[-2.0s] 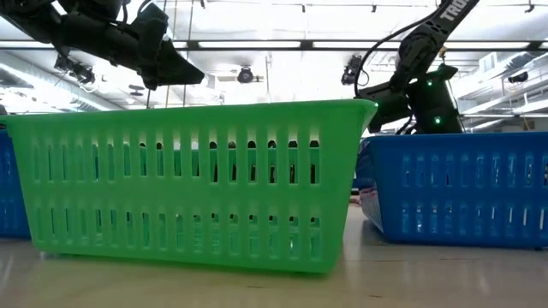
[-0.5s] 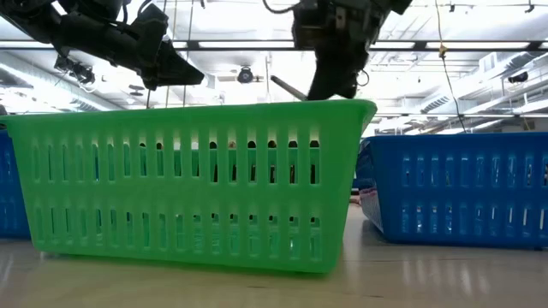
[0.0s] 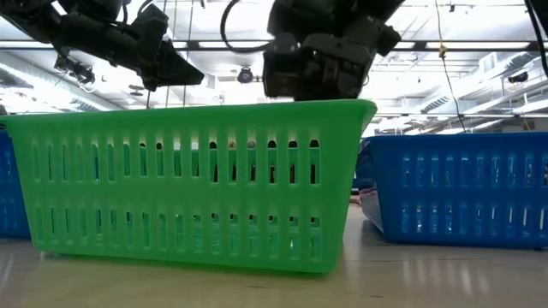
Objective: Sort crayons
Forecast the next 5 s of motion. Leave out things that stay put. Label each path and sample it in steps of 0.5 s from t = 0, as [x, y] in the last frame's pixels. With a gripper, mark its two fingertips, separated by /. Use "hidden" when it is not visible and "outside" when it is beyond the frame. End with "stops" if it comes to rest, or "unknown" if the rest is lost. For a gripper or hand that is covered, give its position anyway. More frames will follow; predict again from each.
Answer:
robot's right gripper: [294, 172]/[294, 173] [295, 145]/[295, 152] [353, 167]/[356, 168] [382, 193]/[387, 192] [389, 205]/[393, 203] [394, 214]/[395, 213] [378, 196]/[378, 195] [378, 192]/[379, 192] [288, 115]/[289, 116] [268, 91]/[269, 92] [274, 161]/[274, 163]

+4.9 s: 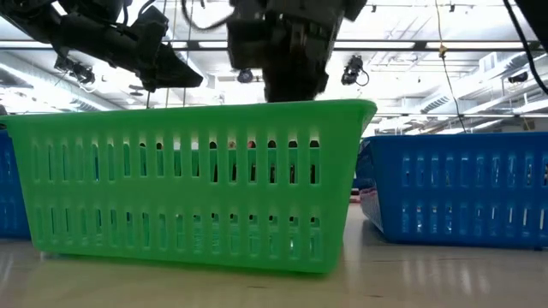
robot's right gripper: [270, 145]/[270, 146] [288, 172]/[287, 178] [317, 133]/[317, 136] [384, 172]/[383, 170] [417, 178]/[416, 176] [451, 189]/[449, 187] [448, 204]/[447, 202] [452, 212]/[452, 211] [446, 208]/[446, 208] [418, 172]/[418, 172] [347, 109]/[347, 109]

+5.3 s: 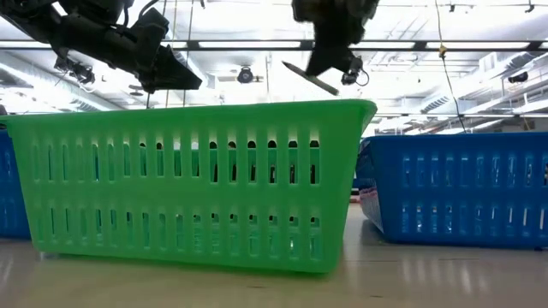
dark crayon: [311, 78] [288, 69] [274, 64] hidden hidden hidden hidden hidden hidden hidden hidden
robot's right gripper: [306, 77]/[306, 77] [276, 53]/[276, 54] [278, 81]/[278, 82] [274, 148]/[274, 149] [287, 190]/[288, 192] [285, 146]/[286, 150] [366, 160]/[365, 159] [434, 179]/[432, 177] [459, 204]/[458, 203] [466, 215]/[465, 214] [448, 195]/[448, 195]

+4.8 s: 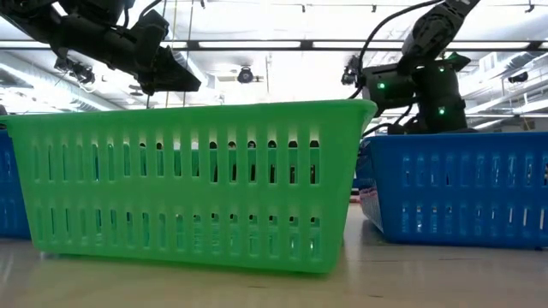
crayon with grey wrapper: hidden hidden hidden [287, 74] [276, 96] hidden hidden hidden hidden hidden hidden
robot's right gripper: [462, 211]/[462, 211] [421, 167]/[421, 167] [338, 120]/[338, 121] [284, 73]/[284, 74] [280, 95]/[280, 96] [273, 149]/[273, 150] [277, 192]/[277, 192] [278, 189]/[277, 191] [284, 127]/[283, 130] [378, 170]/[378, 169] [391, 186]/[391, 183]

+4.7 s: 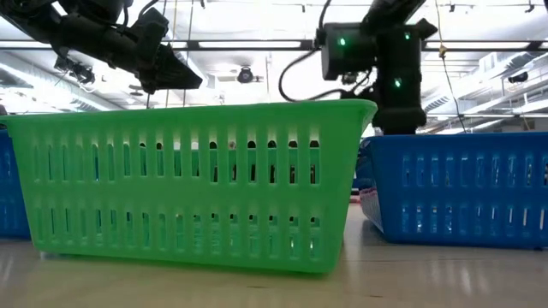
robot's right gripper: [398, 184]/[398, 182] [371, 186]/[370, 184] [409, 188]/[409, 187] [448, 195]/[447, 194] [455, 207]/[454, 206] [450, 218]/[450, 217] [440, 207]/[440, 207] [415, 168]/[415, 169] [406, 121]/[406, 122] [440, 133]/[440, 134] [450, 175]/[450, 176]

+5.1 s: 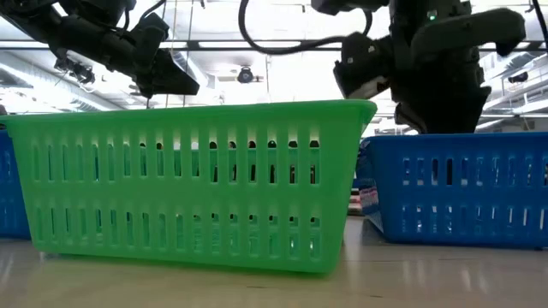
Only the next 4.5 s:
green plastic basket: [192, 183] [192, 183] [189, 183] [186, 182] [182, 181] stops
blue plastic basket: [462, 189] [462, 189] [462, 189] [462, 189] [462, 189] [467, 189] [473, 189] stops
robot's right gripper: [452, 184]/[452, 184] [447, 165]/[443, 168] [363, 152]/[363, 151] [338, 170]/[339, 171] [337, 165]/[336, 167] [366, 175]/[365, 175] [372, 174]/[371, 176] [358, 191]/[360, 194] [350, 189]/[352, 193] [353, 213]/[355, 215]

